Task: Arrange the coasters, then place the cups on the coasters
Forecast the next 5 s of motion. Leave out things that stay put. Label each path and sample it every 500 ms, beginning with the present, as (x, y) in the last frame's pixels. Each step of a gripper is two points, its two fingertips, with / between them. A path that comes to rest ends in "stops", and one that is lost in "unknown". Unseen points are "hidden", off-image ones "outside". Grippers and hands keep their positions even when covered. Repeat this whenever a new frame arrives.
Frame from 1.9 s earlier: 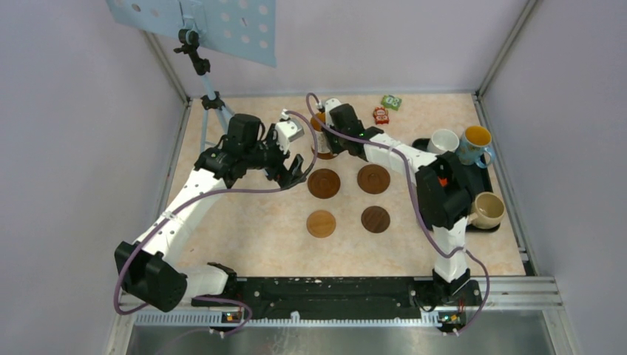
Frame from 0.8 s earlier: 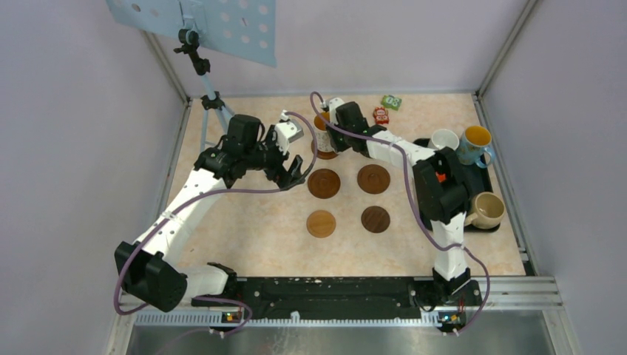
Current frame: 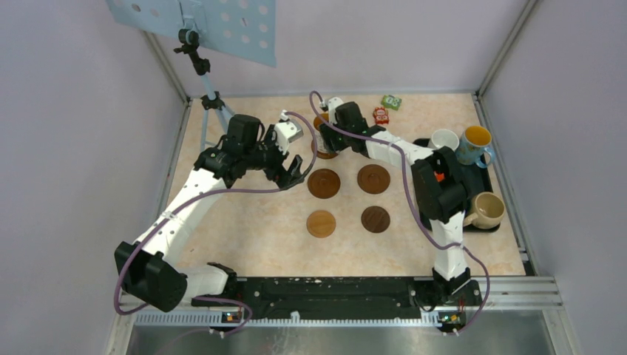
blue mug with yellow interior: (475, 146) (475, 146) (475, 146) (475, 146) (474, 146) (473, 146) (473, 145) (476, 138) (453, 110) (417, 106) (387, 121)
robot's left gripper: (287, 158)/(303, 179) (287, 160)/(302, 181) (289, 163)/(304, 184) (292, 166)/(305, 187) (292, 166)/(305, 187) (292, 167)/(306, 187) (292, 167)/(305, 187) (292, 166)/(305, 186) (292, 166)/(306, 187) (295, 174)/(306, 195) (295, 175)/(306, 196)
robot's right gripper: (326, 145)/(339, 138) (334, 133)/(350, 124) (422, 118)/(445, 109) (481, 154)/(502, 147) (479, 165)/(495, 159) (477, 162)/(485, 159) (479, 163)/(482, 162) (483, 157)/(487, 155) (473, 125)/(477, 124) (405, 121)/(409, 118) (392, 137)/(395, 135)

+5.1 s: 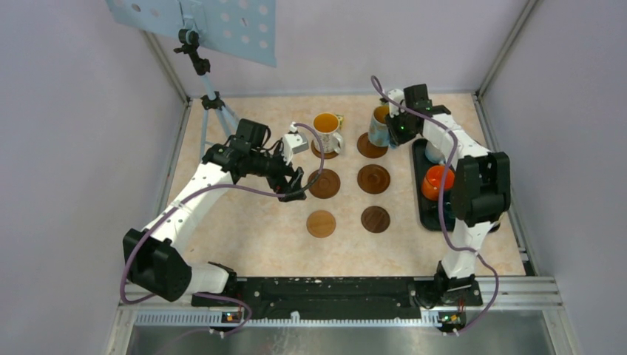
pale blue-white mug: (441, 147) (441, 147) (441, 147) (441, 147) (441, 147) (441, 147) (441, 147) (441, 147) (440, 147) (438, 147) (439, 128)
robot's right gripper: (391, 141)/(395, 140) (385, 145)/(389, 143) (382, 144)/(385, 142) (381, 146)/(385, 144) (379, 150)/(387, 145) (379, 149)/(396, 139) (435, 139)/(455, 135) (439, 157)/(455, 155) (437, 161)/(449, 160) (441, 162)/(445, 161) (444, 148)/(447, 148)

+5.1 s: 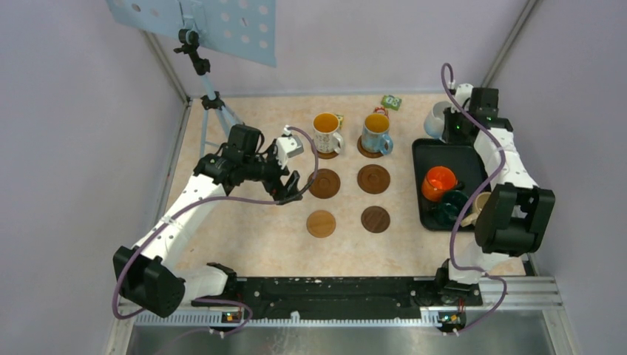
pale blue-white mug: (439, 121) (394, 137) (352, 152) (326, 166) (322, 174) stops
robot's right gripper: (444, 137)/(447, 136) (401, 146)/(404, 145) (354, 170)/(358, 168) (332, 181)/(335, 179) (329, 184)/(332, 183) (329, 187)/(332, 186) (331, 190)/(334, 188) (325, 190)/(337, 185) (320, 184)/(343, 174) (353, 153)/(375, 144) (434, 164)/(455, 155)

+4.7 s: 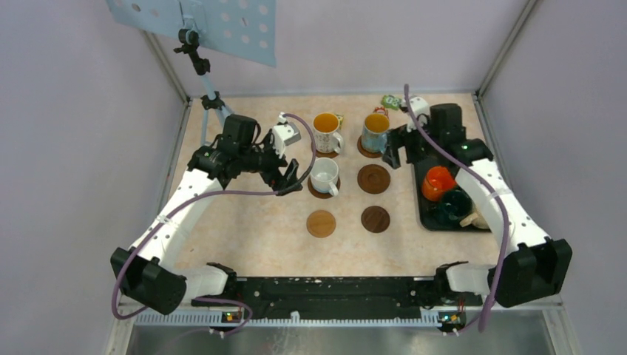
orange mug: (440, 182) (440, 182) (440, 182) (440, 182) (438, 182) (437, 180) (435, 173) (434, 164) (397, 154) (358, 188) (324, 201)
robot's left gripper: (288, 166)/(302, 187) (289, 166)/(302, 187) (289, 167)/(302, 188) (288, 169)/(302, 189) (288, 169)/(302, 190) (288, 169)/(302, 190) (289, 168)/(302, 188) (289, 168)/(302, 188) (289, 167)/(303, 187) (287, 163)/(302, 183) (273, 151)/(294, 169)
robot's right gripper: (384, 157)/(407, 147) (455, 172)/(472, 159) (460, 186)/(469, 170) (460, 185)/(466, 172) (456, 189)/(462, 175) (450, 193)/(454, 181) (447, 189)/(448, 185) (445, 178)/(447, 175) (410, 168)/(412, 166) (371, 200)/(373, 198) (337, 212)/(339, 210)

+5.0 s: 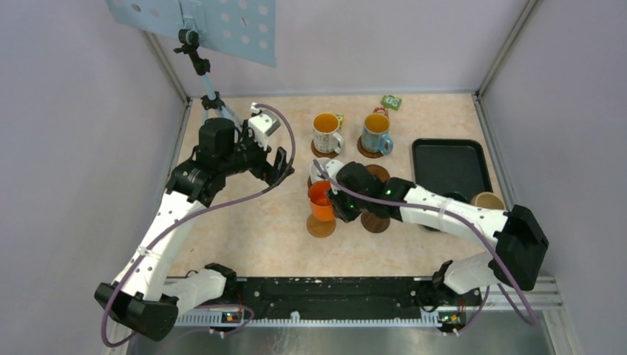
orange mug: (323, 201) (317, 208) (321, 216) stops
robot's left gripper: (272, 150)/(293, 168) (267, 147)/(290, 163) (269, 147)/(291, 164) (269, 147)/(291, 164) (268, 147)/(290, 164) (267, 147)/(290, 165) (274, 152)/(293, 172) (281, 160)/(297, 180) (284, 162)/(298, 184) (286, 168)/(298, 190) (286, 168)/(298, 190)
robot's right gripper: (336, 213)/(338, 210) (327, 219)/(330, 216) (332, 226)/(335, 224) (330, 227)/(333, 225) (327, 230)/(333, 226) (325, 243)/(339, 227) (335, 225)/(347, 205) (377, 187)/(391, 175) (431, 176)/(449, 169) (479, 198)/(498, 189) (490, 230)/(507, 223)

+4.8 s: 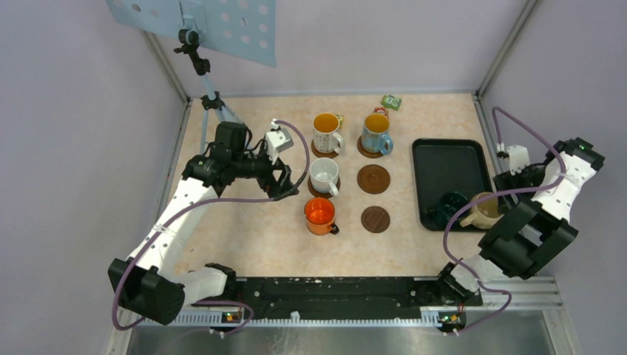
round beige mug: (486, 210) (478, 199) (468, 187) (452, 169) (446, 163) (446, 163) (445, 163) (442, 162) (429, 151) (397, 161) (378, 168)
robot's right gripper: (499, 213)/(517, 205) (488, 226)/(503, 221) (476, 201)/(489, 197) (464, 172)/(477, 167) (460, 169)/(475, 162) (451, 180)/(466, 171) (448, 185)/(456, 180) (449, 185)/(452, 183) (434, 162)/(437, 160) (396, 178)/(399, 176) (390, 188)/(393, 186)

